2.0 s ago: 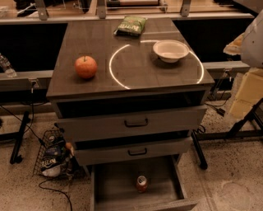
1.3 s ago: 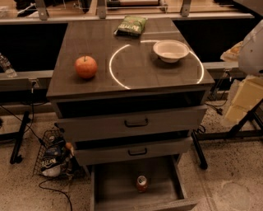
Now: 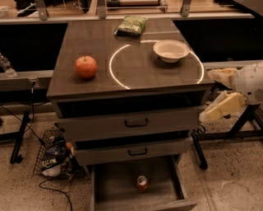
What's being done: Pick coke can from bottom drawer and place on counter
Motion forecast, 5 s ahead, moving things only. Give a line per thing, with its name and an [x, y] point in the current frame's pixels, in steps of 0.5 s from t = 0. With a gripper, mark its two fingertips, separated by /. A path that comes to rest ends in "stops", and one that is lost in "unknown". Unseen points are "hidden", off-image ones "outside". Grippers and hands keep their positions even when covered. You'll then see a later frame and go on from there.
robot gripper: [209, 73]/[201, 119] [204, 88]/[195, 134] [197, 104]/[187, 149] [189, 121]/[178, 164] [179, 141]/[168, 180] [172, 153]/[160, 190] [167, 161]/[155, 195] [161, 164]/[149, 196] [155, 167]/[143, 197] [151, 169]/[140, 194] [146, 171]/[137, 191]

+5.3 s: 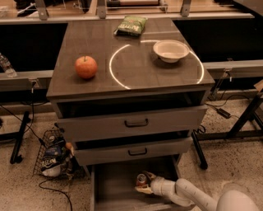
red coke can: [142, 182] [144, 179] [149, 174] [157, 168] [167, 163] [177, 158] [187, 151] [197, 144] [207, 137] [209, 125] [210, 107]
robot gripper: [143, 172]/[136, 188] [144, 171]/[137, 184] [149, 166]/[143, 179] [156, 160]/[151, 173] [166, 155]/[161, 168] [176, 150]/[171, 163] [185, 143]/[180, 156] [195, 135]/[189, 149] [204, 128]/[198, 142] [206, 114]/[200, 129] [208, 96]/[200, 112]

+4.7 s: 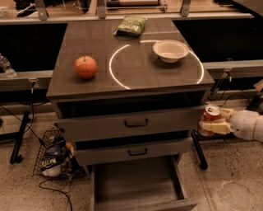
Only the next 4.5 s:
red coke can: [210, 121] [211, 99] [214, 75] [204, 61] [177, 58] [159, 61] [147, 64] stops
robot gripper: [206, 110]/[200, 125] [209, 88]/[201, 104] [212, 63]/[203, 82] [202, 49]/[192, 68] [175, 47]/[166, 64] [159, 49]/[149, 66] [148, 54]/[138, 70] [149, 50]/[139, 69] [153, 47]/[139, 75] [155, 44]/[139, 79]

